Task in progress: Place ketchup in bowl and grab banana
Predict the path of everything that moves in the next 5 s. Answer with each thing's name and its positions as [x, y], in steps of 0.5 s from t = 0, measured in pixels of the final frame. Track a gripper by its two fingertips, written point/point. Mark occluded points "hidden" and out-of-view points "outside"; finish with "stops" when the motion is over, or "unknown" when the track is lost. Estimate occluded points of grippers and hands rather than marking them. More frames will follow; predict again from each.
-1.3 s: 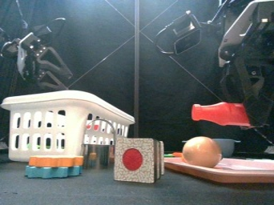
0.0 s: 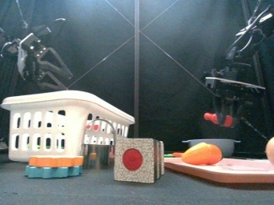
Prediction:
red ketchup bottle: [219, 119] [217, 129] [215, 137] [214, 138] [214, 138] [214, 138] [212, 139] [209, 140] [210, 140] [208, 140] [205, 141]
left gripper: [71, 77]/[68, 90] [71, 77]/[67, 90] [71, 77]/[67, 90] [71, 77]/[67, 90] [71, 78]/[67, 91] [71, 80]/[66, 92] [70, 83]/[64, 95] [70, 85]/[63, 97] stops
right gripper: [221, 125]/[233, 126] [218, 129]/[234, 132] [214, 132]/[233, 136] [207, 126]/[223, 128] [209, 122]/[220, 122] [215, 128]/[225, 128] [210, 135]/[224, 135] [210, 142]/[224, 142] [211, 147]/[223, 147] [210, 142]/[219, 141] [210, 135]/[214, 133]

